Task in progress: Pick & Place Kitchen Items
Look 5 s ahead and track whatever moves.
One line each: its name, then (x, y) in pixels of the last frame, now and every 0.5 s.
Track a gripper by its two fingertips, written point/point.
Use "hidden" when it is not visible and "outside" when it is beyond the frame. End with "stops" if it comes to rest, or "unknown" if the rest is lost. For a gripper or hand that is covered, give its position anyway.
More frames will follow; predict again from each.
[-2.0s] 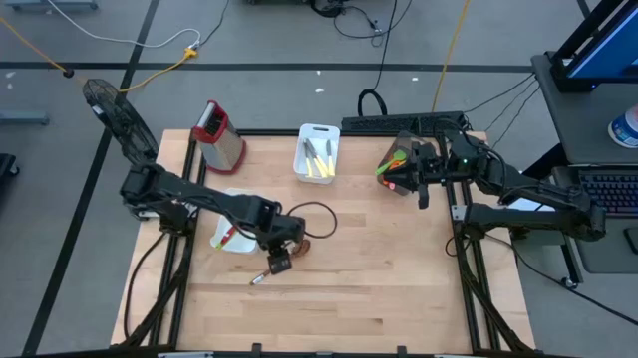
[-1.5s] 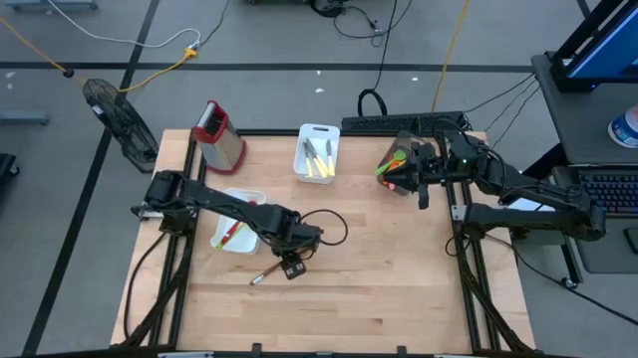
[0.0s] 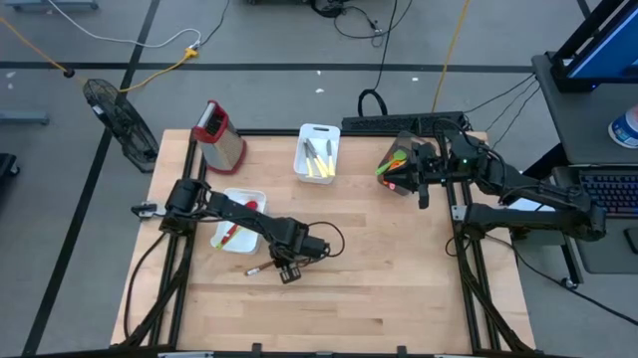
brown wooden spoon: (281, 262) (285, 258) (286, 250) (268, 244) (243, 237) (240, 222) (238, 221) (237, 224) (238, 226) stops
robot's left gripper: (277, 264)/(278, 265) (282, 257)/(282, 258) (291, 254)/(292, 254) (268, 247)/(269, 247) (245, 234)/(245, 234) (239, 217)/(239, 217) (238, 221)/(239, 221) (235, 224)/(236, 224) (229, 230)/(229, 230) (233, 230)/(235, 230) (229, 228)/(237, 230)
robot's right gripper: (384, 178)/(384, 176) (384, 178)/(384, 176) (384, 178)/(384, 176) (385, 180)/(385, 177) (402, 182)/(402, 178) (413, 185)/(413, 182) (418, 188)/(418, 185) stops

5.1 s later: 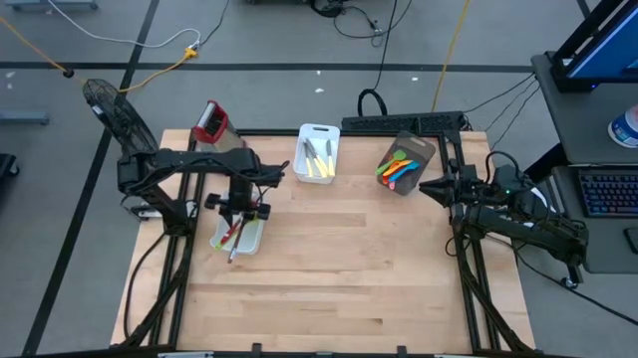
robot's left gripper: (229, 229)/(238, 230) (232, 207)/(243, 209) (228, 188)/(236, 193) (233, 185)/(235, 194) (239, 203)/(237, 212) (217, 192)/(214, 203) (226, 197)/(223, 208) (242, 205)/(240, 216) (248, 208)/(247, 218) stops
robot's right gripper: (419, 189)/(419, 186) (419, 189)/(419, 186) (419, 189)/(419, 186) (419, 189)/(419, 186) (419, 189)/(419, 186) (419, 191)/(419, 188) (404, 199)/(404, 196) (404, 199)/(404, 196) (401, 201)/(401, 198) (397, 206)/(396, 203) (397, 206)/(396, 203)

